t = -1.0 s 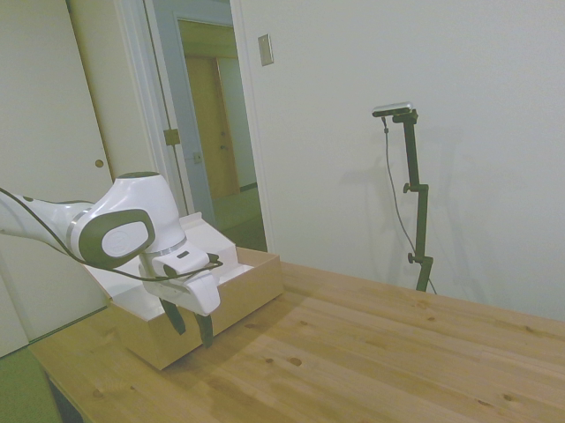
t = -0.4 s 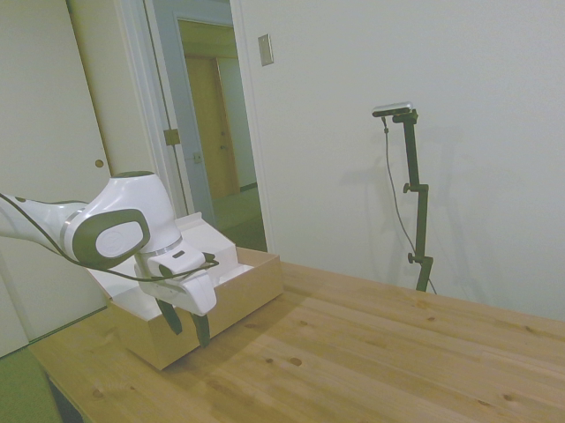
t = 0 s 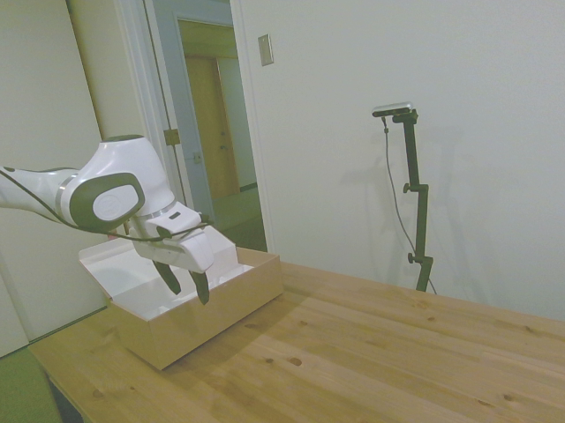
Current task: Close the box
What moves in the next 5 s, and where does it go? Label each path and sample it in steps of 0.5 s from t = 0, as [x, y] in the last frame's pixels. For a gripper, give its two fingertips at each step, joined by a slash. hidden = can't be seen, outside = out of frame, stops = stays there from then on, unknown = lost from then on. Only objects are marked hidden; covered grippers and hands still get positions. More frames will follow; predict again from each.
brown cardboard box with hinged lid: [184, 292] [184, 292] [184, 292] [184, 292] [184, 292] [184, 292] [184, 292] [185, 284] [190, 285] [196, 303] [196, 303]
gripper: [206, 302]/[180, 293] [215, 291]/[187, 285] [162, 232]/[136, 231] [151, 212]/[125, 216] [139, 209]/[113, 216] [133, 219]/[108, 229] [140, 232]/[117, 245] [148, 210]/[129, 225] [174, 211]/[154, 226] [201, 215]/[177, 228] [255, 262]/[221, 265]

